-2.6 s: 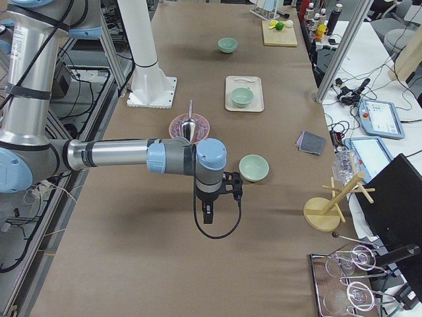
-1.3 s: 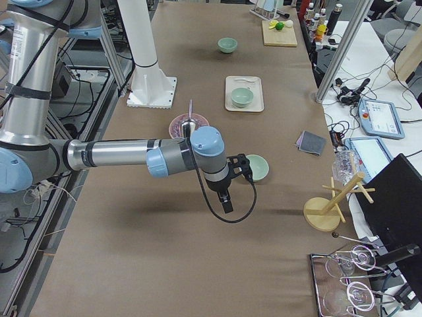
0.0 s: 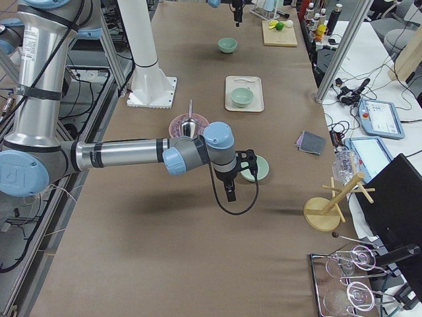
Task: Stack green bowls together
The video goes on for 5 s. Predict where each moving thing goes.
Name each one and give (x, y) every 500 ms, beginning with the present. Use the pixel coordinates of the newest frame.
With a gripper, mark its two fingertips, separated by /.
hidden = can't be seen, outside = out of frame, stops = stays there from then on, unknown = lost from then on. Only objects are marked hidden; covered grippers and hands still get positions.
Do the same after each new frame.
green bowl: (228, 45) (228, 45) (228, 46) (229, 46) (232, 49) (235, 51) (237, 55) (239, 73) (241, 90) (241, 92) (242, 93)
robot's left gripper: (242, 21)/(239, 26) (236, 33)/(233, 38) (233, 39)/(232, 41) (232, 40)/(232, 41) (232, 40)/(232, 40) (235, 41)/(235, 41) (240, 52)/(240, 52) (238, 71)/(238, 71) (241, 83)/(242, 83) (243, 85)/(243, 86) (243, 86)/(243, 87)

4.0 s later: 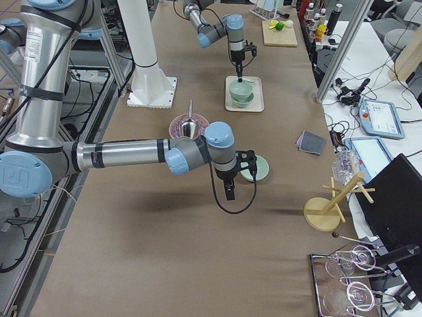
robot's left gripper: (241, 83)/(241, 83) (243, 85)/(243, 86) (243, 86)/(243, 86) (242, 87)/(242, 88) (242, 88)/(242, 88) (242, 88)/(242, 89) (242, 85)/(242, 89) (245, 63)/(243, 70) (250, 26)/(244, 34) outside/(246, 1) outside
robot's right gripper: (230, 177)/(232, 197) (230, 177)/(232, 197) (230, 177)/(232, 197) (230, 177)/(232, 197) (230, 177)/(232, 197) (230, 177)/(232, 197) (230, 177)/(232, 197) (230, 179)/(232, 199) (231, 182)/(232, 202) (246, 186)/(248, 206) (256, 177)/(258, 194)

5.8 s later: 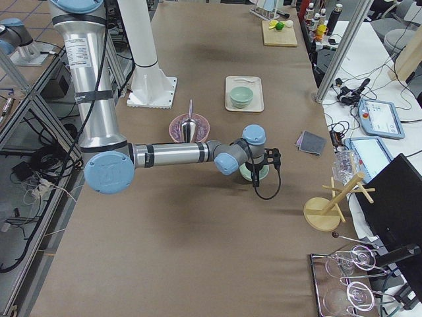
green bowl: (254, 169) (254, 168) (255, 167) (255, 165) (258, 140) (262, 112) (260, 93) (254, 86) (249, 88) (245, 89) (241, 91)
robot's right gripper: (254, 171)/(256, 186) (254, 177)/(255, 185) (255, 178)/(256, 180) (256, 176)/(256, 177) (262, 151)/(262, 152) (262, 121)/(262, 121) (255, 99)/(255, 100) (246, 93)/(246, 94) (242, 91)/(241, 92) (237, 94)/(236, 95) (235, 98)/(235, 98)

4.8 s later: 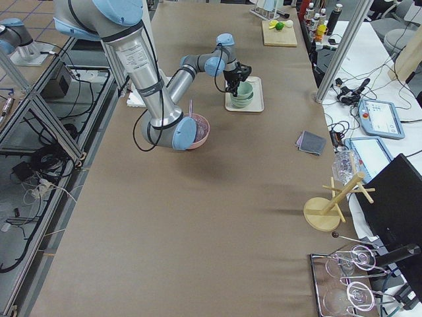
robot's right gripper: (236, 97)/(235, 97) (235, 100)/(235, 100) (235, 99)/(235, 100) (236, 99)/(236, 99) (236, 100)/(236, 100) (237, 99)/(237, 100) (237, 100)/(237, 100) (238, 97)/(236, 102) (243, 93)/(239, 104) (256, 110)/(255, 123) (255, 157)/(259, 173)

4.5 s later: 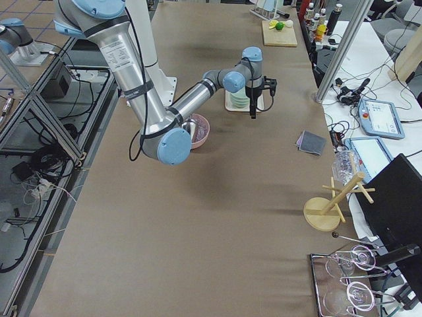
robot's right gripper: (257, 114)/(256, 126) (254, 161)/(259, 177) (236, 196)/(239, 218) (210, 216)/(210, 239) (209, 217)/(209, 240) stops

